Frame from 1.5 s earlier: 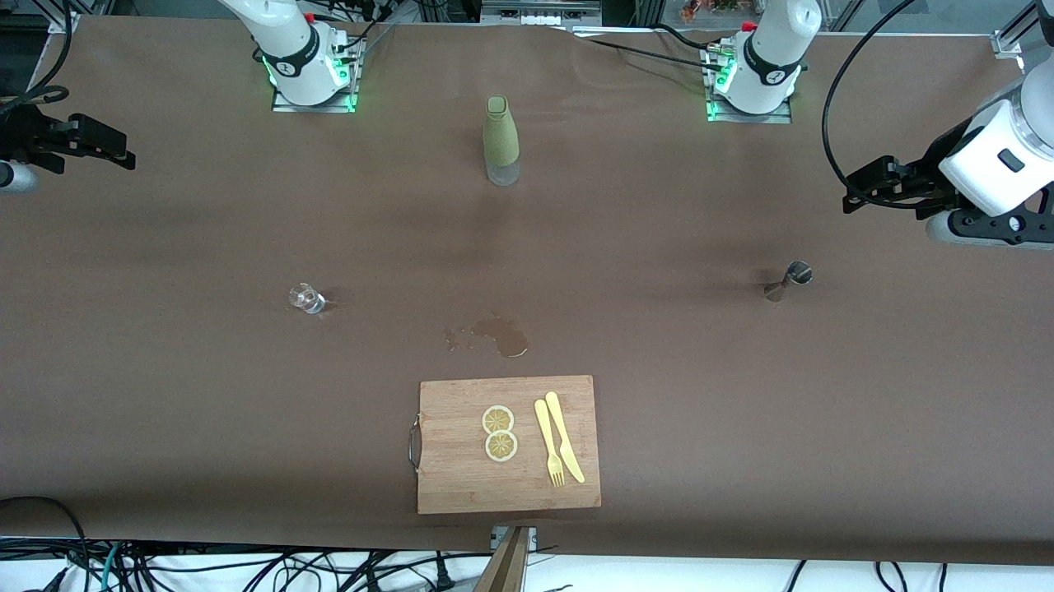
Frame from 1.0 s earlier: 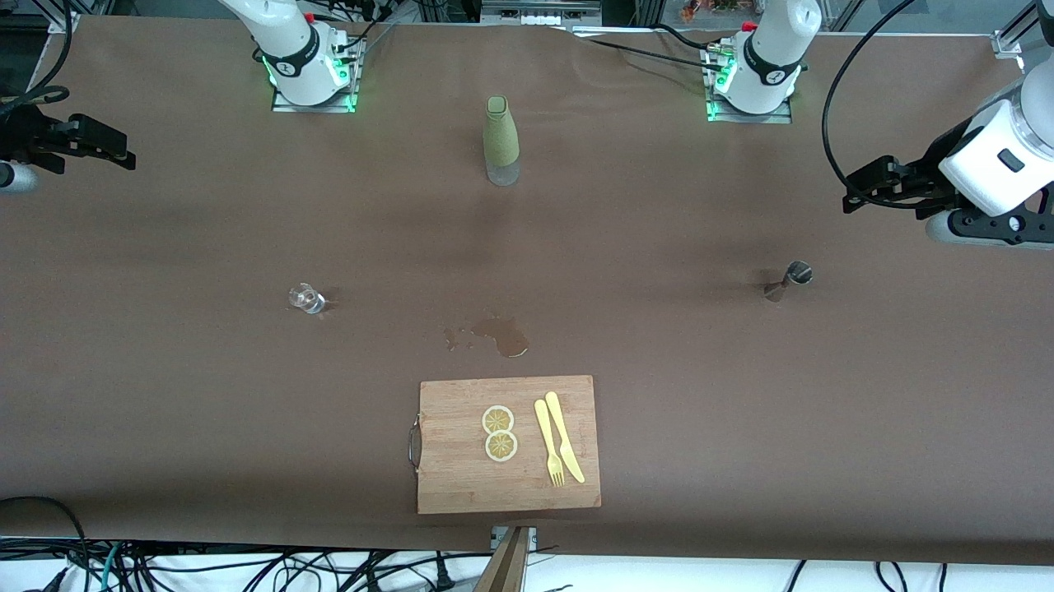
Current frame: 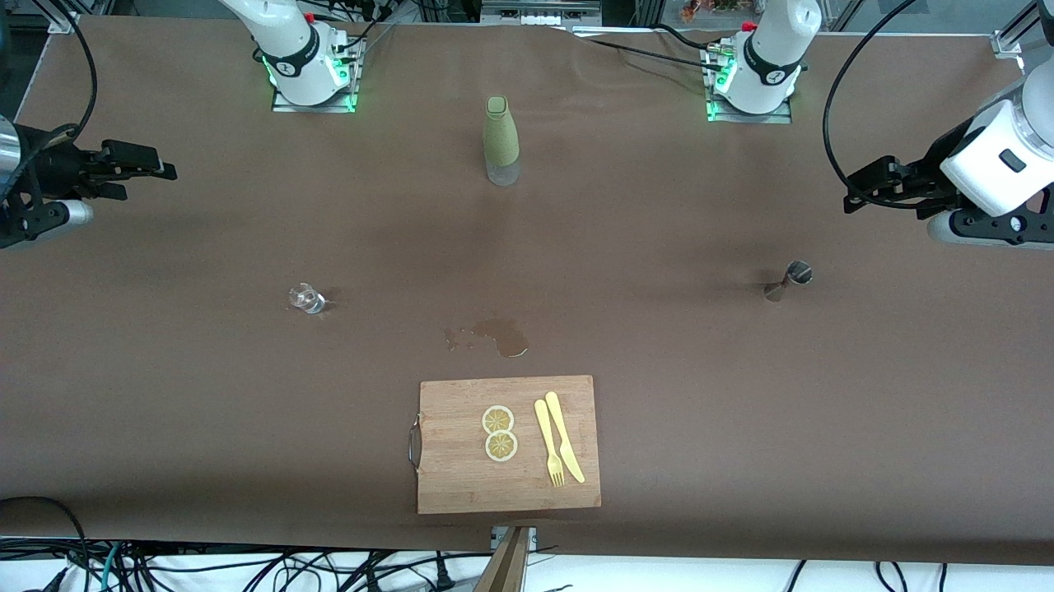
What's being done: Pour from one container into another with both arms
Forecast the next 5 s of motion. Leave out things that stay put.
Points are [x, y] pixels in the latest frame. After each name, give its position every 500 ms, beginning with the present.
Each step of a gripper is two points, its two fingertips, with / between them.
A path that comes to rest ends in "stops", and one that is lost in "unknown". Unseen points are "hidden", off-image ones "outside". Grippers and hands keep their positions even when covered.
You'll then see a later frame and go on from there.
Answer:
small clear glass cup: [306, 299] [306, 299] [306, 299] [306, 299] [306, 299] [306, 299] [306, 299] [306, 299] [306, 299] [308, 299] [346, 293]
robot's left gripper: [849, 206]/[915, 211] [899, 210]/[963, 230] [934, 207]/[968, 253] [902, 218]/[910, 268] [858, 245]/[859, 292] [842, 248]/[842, 293] [824, 252]/[828, 295] [804, 255]/[810, 297] [786, 259]/[791, 300] [779, 259]/[784, 300] [777, 262]/[781, 298]
robot's right gripper: [126, 193]/[172, 174] [148, 228]/[172, 189] [199, 271]/[200, 225] [236, 309]/[234, 263] [232, 310]/[231, 265] [258, 310]/[257, 267] [298, 317]/[297, 276] [319, 319]/[317, 279] [327, 306]/[327, 291] [335, 301]/[335, 295] [373, 289]/[372, 283]

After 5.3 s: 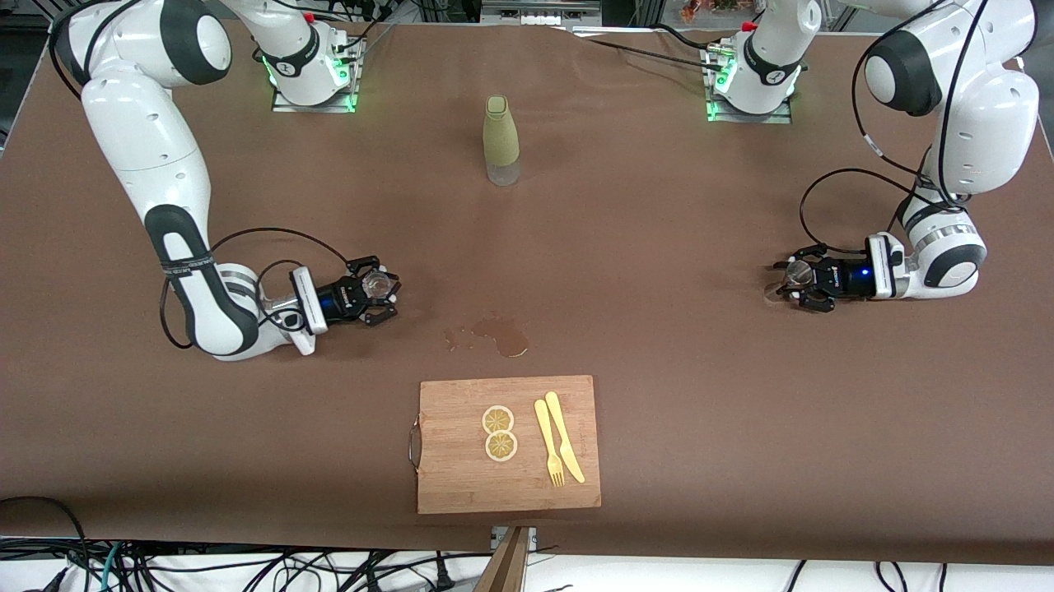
small clear glass cup: [377, 286] [386, 288] [422, 278] [463, 267] [502, 263] [515, 269] [524, 271] [523, 274] [521, 276] stops
metal jigger: [789, 281] [789, 277] [775, 283] [733, 300] [657, 323] [589, 323] [557, 314] [542, 306] stops
robot's left gripper: [775, 267]/[777, 292] [775, 275]/[777, 284] [769, 279]/[770, 288] [724, 301]/[725, 311] [648, 325]/[650, 335] [579, 326]/[581, 336] [546, 314]/[548, 324] [532, 307]/[534, 317] stops
robot's right gripper: [408, 280]/[405, 274] [416, 280]/[414, 274] [447, 270]/[444, 264] [494, 253]/[491, 246] [529, 253]/[526, 246] [541, 260]/[538, 252] [550, 262]/[548, 255] [546, 264]/[545, 257] [542, 264]/[540, 257] stops

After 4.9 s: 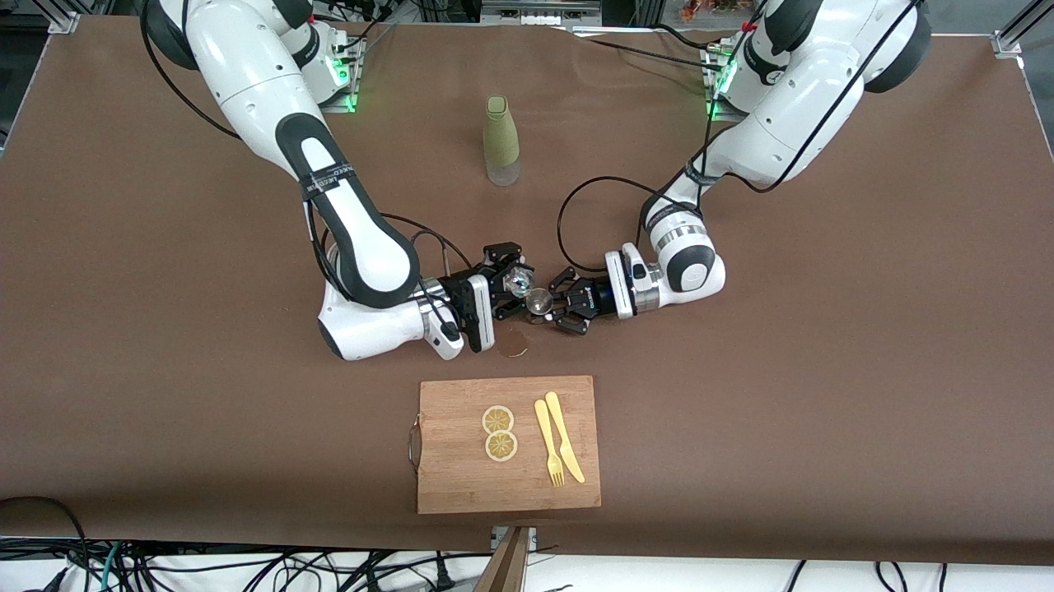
small clear glass cup: [519, 283] [522, 286] [523, 287] [523, 288] [509, 287] [487, 286] [464, 285] [397, 287] [325, 288] [296, 282] [294, 274]
metal jigger: [537, 307] [538, 311] [539, 311] [540, 312] [542, 314] [545, 316] [547, 318] [585, 316] [668, 304] [745, 287] [792, 275]
robot's left gripper: [529, 308]/[531, 318] [530, 313]/[532, 322] [531, 314]/[533, 324] [531, 315]/[533, 324] [530, 314]/[532, 324] [530, 314]/[532, 324] [533, 317]/[536, 327] [570, 319]/[572, 329] [657, 308]/[657, 317] [742, 288]/[743, 297] [781, 276]/[782, 286]
robot's right gripper: [539, 271]/[539, 264] [542, 274]/[542, 267] [544, 274]/[544, 268] [544, 275]/[544, 268] [544, 278]/[544, 272] [539, 284]/[539, 277] [512, 273]/[509, 266] [428, 277]/[424, 270] [353, 282]/[350, 275] [321, 274]/[318, 269] [324, 266]/[321, 261]

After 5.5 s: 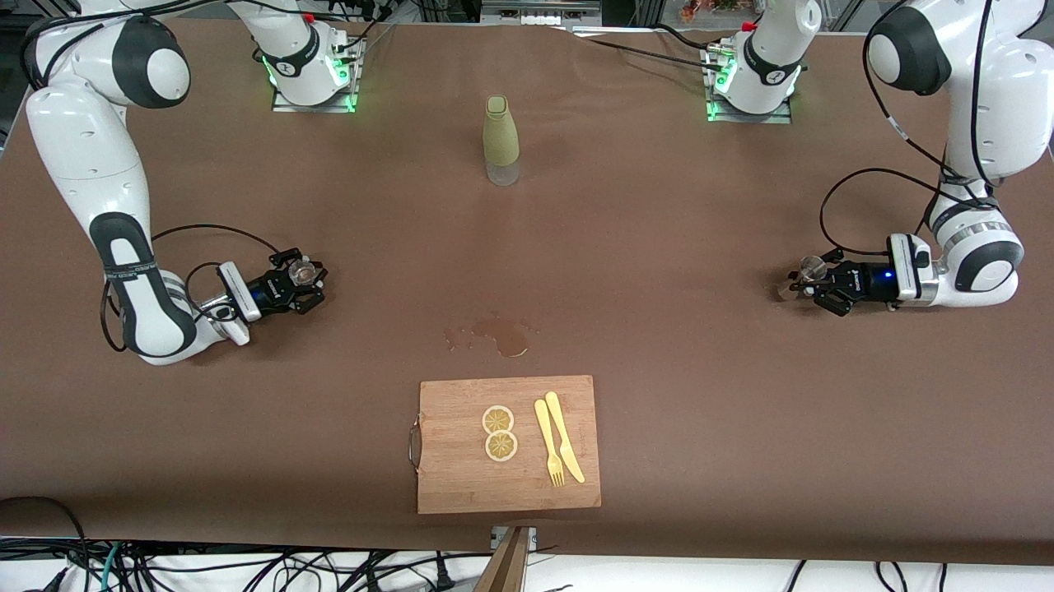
robot's left gripper: [789, 278]/[790, 287] [785, 280]/[786, 289] [781, 282]/[782, 291] [780, 282]/[781, 291] [792, 289]/[795, 321] [837, 295]/[838, 338] [855, 296]/[865, 336] [842, 295]/[870, 325] [833, 277]/[880, 295] [850, 228]/[910, 239] [865, 218]/[930, 230]
robot's right gripper: [331, 268]/[328, 261] [329, 284]/[313, 255] [294, 300]/[276, 261] [237, 299]/[221, 254] [201, 274]/[189, 225] [140, 231]/[150, 177] [119, 205]/[159, 170] [121, 236]/[172, 210] [96, 229]/[157, 221] [81, 195]/[143, 195] [75, 199]/[137, 200]

